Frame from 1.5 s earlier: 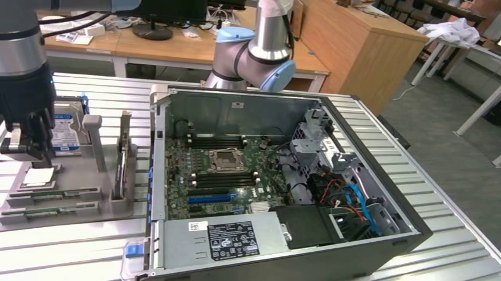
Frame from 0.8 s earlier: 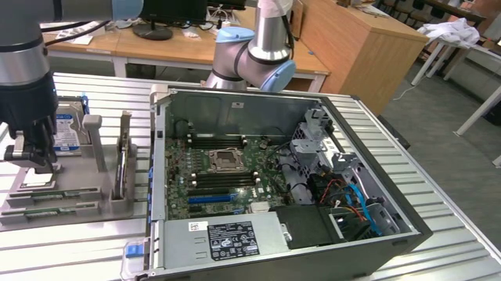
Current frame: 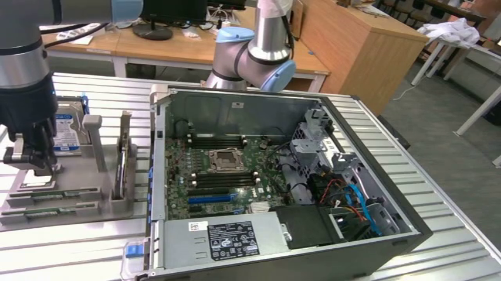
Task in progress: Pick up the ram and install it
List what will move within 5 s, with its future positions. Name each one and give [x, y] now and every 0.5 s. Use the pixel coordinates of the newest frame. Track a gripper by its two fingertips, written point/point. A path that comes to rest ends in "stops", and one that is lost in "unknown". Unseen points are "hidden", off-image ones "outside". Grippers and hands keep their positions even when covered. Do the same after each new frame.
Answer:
gripper: [49, 164]/[46, 173] [47, 167]/[44, 177] [46, 170]/[42, 180] [46, 171]/[42, 181] [46, 172]/[43, 182] [47, 175]/[44, 185] [49, 178]/[45, 188] stops

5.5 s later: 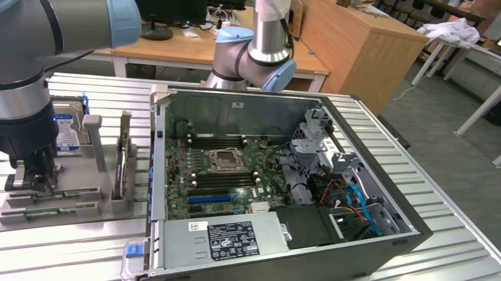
gripper: [50, 184]/[46, 194] [50, 186]/[47, 196] [51, 188]/[47, 198] [52, 191]/[48, 201] [52, 194]/[49, 203] [53, 196]/[50, 205] [54, 197]/[51, 207] [54, 199]/[51, 209] stops

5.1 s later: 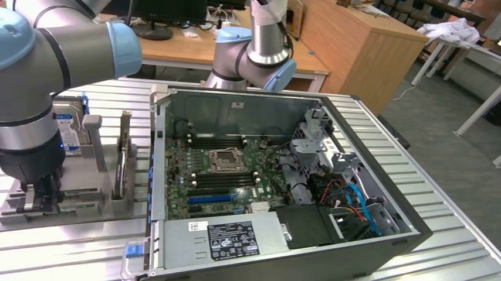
gripper: [56, 202]/[53, 212] [58, 202]/[55, 212] [64, 202]/[61, 212] stops

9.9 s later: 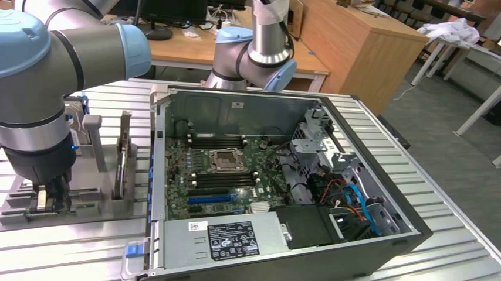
green RAM stick: [49, 212] [49, 212] [49, 211] [49, 211] [49, 210] [48, 208] [48, 206] [47, 204] [45, 200] [43, 197] [42, 193]
gripper: [63, 207]/[63, 208] [64, 207]/[63, 208] [64, 207]/[63, 208] [63, 206]/[63, 207] [63, 205]/[63, 206] [62, 203]/[62, 204] [62, 201]/[61, 202] [61, 198]/[61, 199] [60, 195]/[60, 196] [59, 192]/[59, 193] [58, 188]/[57, 189]

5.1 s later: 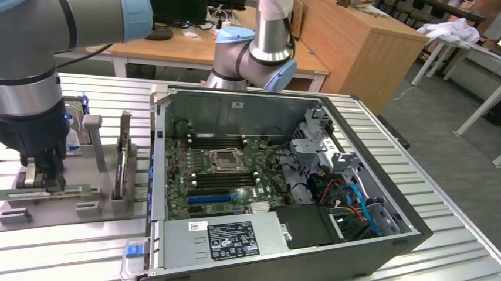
green RAM stick: [41, 193] [40, 190] [39, 187] [38, 184] [37, 181] [36, 178] [34, 176] [33, 172] [32, 169] [30, 165] [29, 163]
gripper: [57, 188]/[57, 188] [56, 184]/[56, 185] [55, 181]/[54, 182] [54, 178]/[53, 179] [53, 176]/[52, 177] [52, 174]/[51, 175] [51, 172]/[51, 173] [49, 168]/[49, 169] [48, 165]/[48, 165] [47, 161]/[46, 162] [45, 158]/[45, 159]

